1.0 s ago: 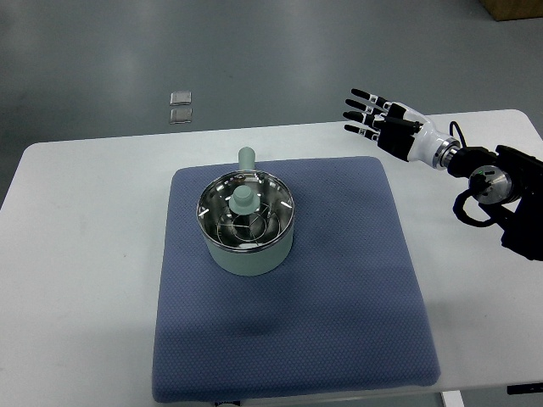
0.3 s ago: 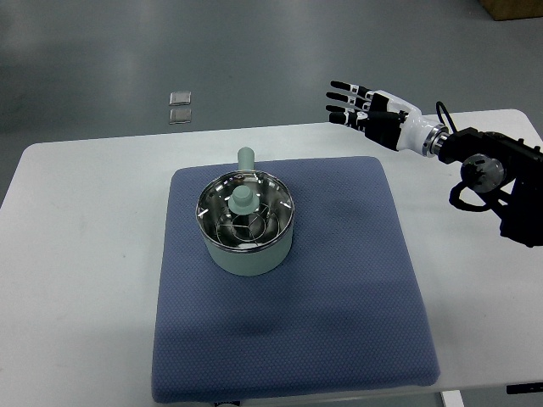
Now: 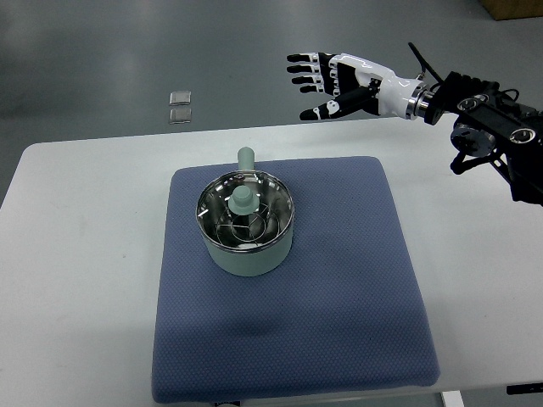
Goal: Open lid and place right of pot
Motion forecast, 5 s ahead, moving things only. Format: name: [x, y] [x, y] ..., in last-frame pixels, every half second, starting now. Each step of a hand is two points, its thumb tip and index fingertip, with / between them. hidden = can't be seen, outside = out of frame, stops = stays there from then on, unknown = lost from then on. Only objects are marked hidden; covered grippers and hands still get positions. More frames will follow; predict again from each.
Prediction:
glass lid with green knob: [245, 209] [245, 209] [245, 209] [245, 209] [245, 209] [245, 209] [246, 203] [247, 198] [269, 181] [312, 176] [341, 210]
black and white robot hand: [301, 116]/[288, 58] [277, 179]/[213, 133] [258, 200]/[187, 176] [267, 201]/[208, 187] [257, 198]/[219, 194] [254, 199]/[226, 198] [255, 193]/[228, 193] [256, 188]/[231, 188] [278, 170]/[255, 170] [324, 162]/[299, 157] [357, 192]/[327, 180]

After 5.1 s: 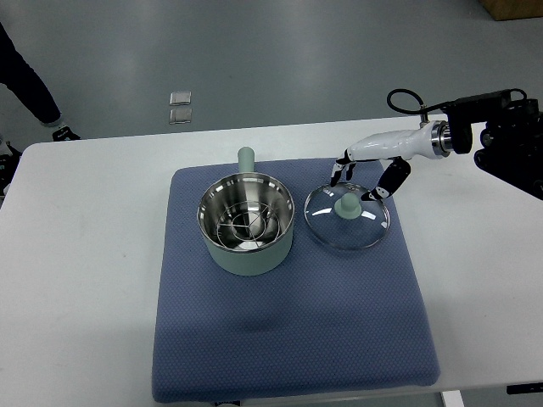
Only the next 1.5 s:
black and white robot hand: [363, 198]/[333, 184] [351, 157]/[323, 111] [350, 123]/[345, 91] [357, 131]/[348, 103]

